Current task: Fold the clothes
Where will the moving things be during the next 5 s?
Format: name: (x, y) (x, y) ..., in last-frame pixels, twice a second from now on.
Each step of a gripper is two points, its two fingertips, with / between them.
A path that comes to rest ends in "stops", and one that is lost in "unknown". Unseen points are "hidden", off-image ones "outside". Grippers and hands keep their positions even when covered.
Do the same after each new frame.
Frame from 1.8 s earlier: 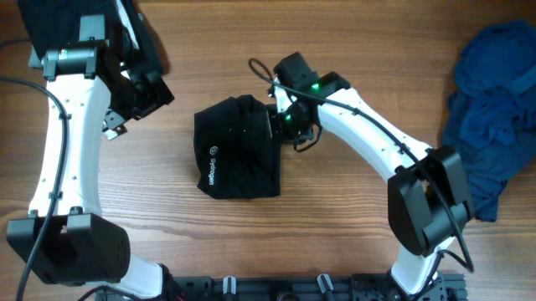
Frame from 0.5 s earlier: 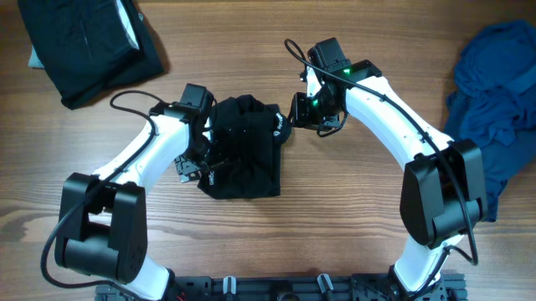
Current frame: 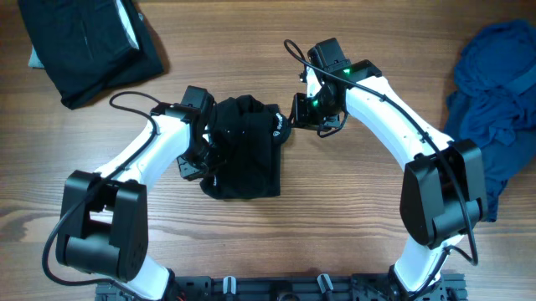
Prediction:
black shirt with white logo: (240, 148) (231, 155) (225, 160) stops
robot's left gripper: (214, 173)/(214, 173) (192, 185)/(192, 185) (169, 185)/(192, 177) (171, 172)/(204, 158) (174, 163)/(208, 148) (174, 164)/(206, 150) (173, 152)/(207, 137) (179, 156)/(213, 140) (179, 157)/(213, 142) stops
robot's right gripper: (291, 124)/(304, 126) (293, 125)/(304, 127) (290, 127)/(306, 128) (272, 146)/(287, 146) (246, 163)/(257, 163) (240, 164)/(253, 164) (247, 153)/(263, 153) (231, 151)/(246, 152) (222, 147)/(234, 148) (251, 142)/(265, 145) (262, 158)/(278, 160)

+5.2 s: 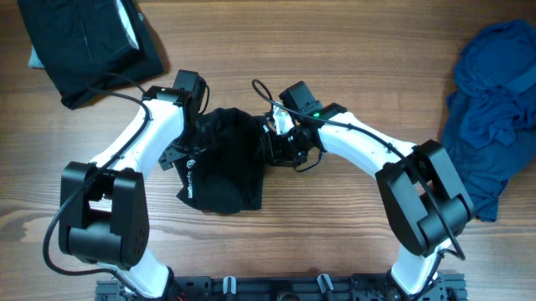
black shirt with white logo: (224, 161) (222, 161) (222, 161) (222, 161) (222, 161) (222, 161) (222, 161) (222, 161) (225, 158) (229, 153) (234, 149)
robot's left gripper: (172, 163)/(205, 150) (167, 164)/(201, 151) (163, 154)/(199, 138) (156, 170)/(189, 156) (186, 178)/(186, 178) (195, 156)/(195, 156) (214, 187)/(214, 187) (217, 190)/(217, 190) (216, 192)/(216, 192) (210, 205)/(210, 205) (206, 203)/(206, 203)
robot's right gripper: (254, 161)/(270, 163) (249, 155)/(265, 157) (254, 144)/(256, 144) (229, 146)/(229, 146) (244, 111)/(244, 111) (247, 89)/(247, 89) (236, 110)/(236, 110) (224, 117)/(224, 117) (226, 126)/(227, 126) (241, 126)/(242, 126) (258, 116)/(260, 116)

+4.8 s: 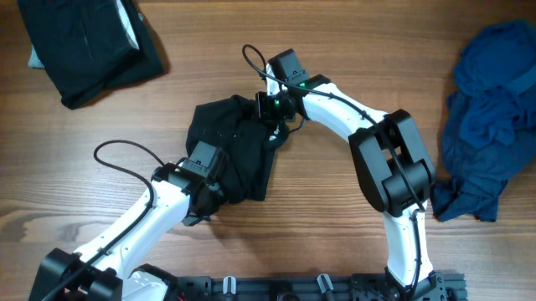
black shirt with white logo: (232, 150) (236, 148) (236, 148) (235, 148) (234, 148) (234, 148) (228, 148) (218, 151) (209, 156) stops
robot's left gripper: (209, 207)/(209, 207) (205, 173)/(205, 173) (208, 158)/(209, 158) (192, 157)/(194, 156) (193, 153)/(193, 153) (208, 152)/(208, 152) (210, 154)/(212, 153) (182, 161)/(182, 160) (158, 173)/(160, 172) (131, 170)/(160, 145) (138, 161)/(168, 137)
robot's right gripper: (257, 116)/(257, 116) (257, 97)/(263, 97) (248, 106)/(249, 106) (261, 133)/(262, 133) (252, 145)/(253, 145) (243, 147)/(246, 146) (249, 145)/(251, 145) (255, 145)/(258, 145) (263, 143)/(265, 143) (248, 155)/(281, 156) (242, 159)/(273, 160)

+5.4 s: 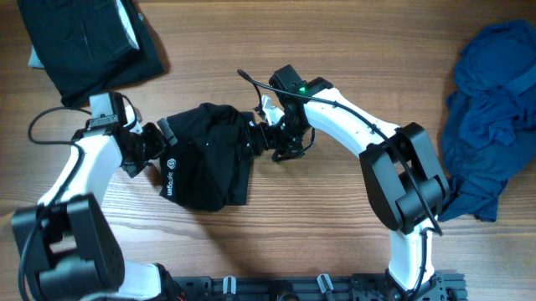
black shirt with white logo: (209, 156) (209, 156) (231, 156) (242, 149) (245, 145) (245, 145) (245, 145) (247, 146) (250, 144) (229, 93) (167, 60)
robot's left gripper: (147, 160)/(177, 139) (161, 162)/(189, 142) (196, 161)/(221, 145) (223, 153)/(227, 150) (205, 149)/(229, 127) (192, 135)/(218, 119) (205, 143)/(229, 128) (219, 143)/(232, 135) (227, 139)/(228, 139) (210, 79)/(212, 79) (159, 28)/(161, 27)
robot's right gripper: (242, 159)/(273, 160) (242, 159)/(273, 160) (242, 159)/(273, 160) (264, 143)/(295, 149) (269, 141)/(299, 146) (269, 141)/(299, 146) (268, 139)/(298, 144) (267, 139)/(297, 144) (268, 141)/(297, 147) (269, 144)/(299, 151) (272, 151)/(303, 159)

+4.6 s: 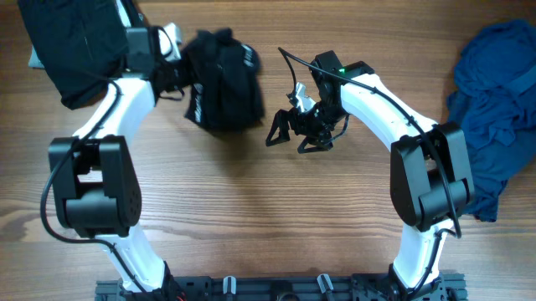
black shirt with white logo: (224, 81) (153, 55) (82, 29) (81, 36) (101, 27) (124, 3) (115, 12) (94, 27) (93, 34) (97, 37) (99, 38)
robot's left gripper: (202, 66)/(204, 66) (145, 21)/(147, 20) outside (62, 30)/(64, 29) outside outside outside (63, 39)/(69, 32) (37, 28)/(45, 19) (16, 24)/outside outside
robot's right gripper: (269, 144)/(299, 151) (272, 152)/(303, 160) (273, 153)/(304, 162) (272, 152)/(303, 163) (271, 150)/(302, 161) (271, 151)/(302, 161) (272, 152)/(303, 162) (272, 154)/(304, 165) (268, 158)/(300, 168) stops

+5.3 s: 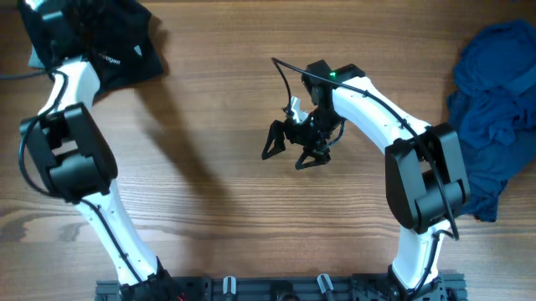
robot's left gripper: (58, 14)/outside (50, 10)/outside (80, 13)/outside (80, 12)/outside outside (42, 28)/(75, 9) outside (47, 23)/outside (69, 114)/(130, 104) (129, 134)/(180, 145) (136, 124)/(178, 127)
robot's right gripper: (265, 158)/(297, 167) (265, 158)/(297, 168) (265, 158)/(297, 168) (266, 159)/(297, 168) (266, 159)/(297, 168) (266, 159)/(298, 169) (285, 144)/(323, 150) (316, 142)/(361, 149) (355, 190)/(400, 191) (368, 184)/(410, 182) (373, 179)/(417, 180)

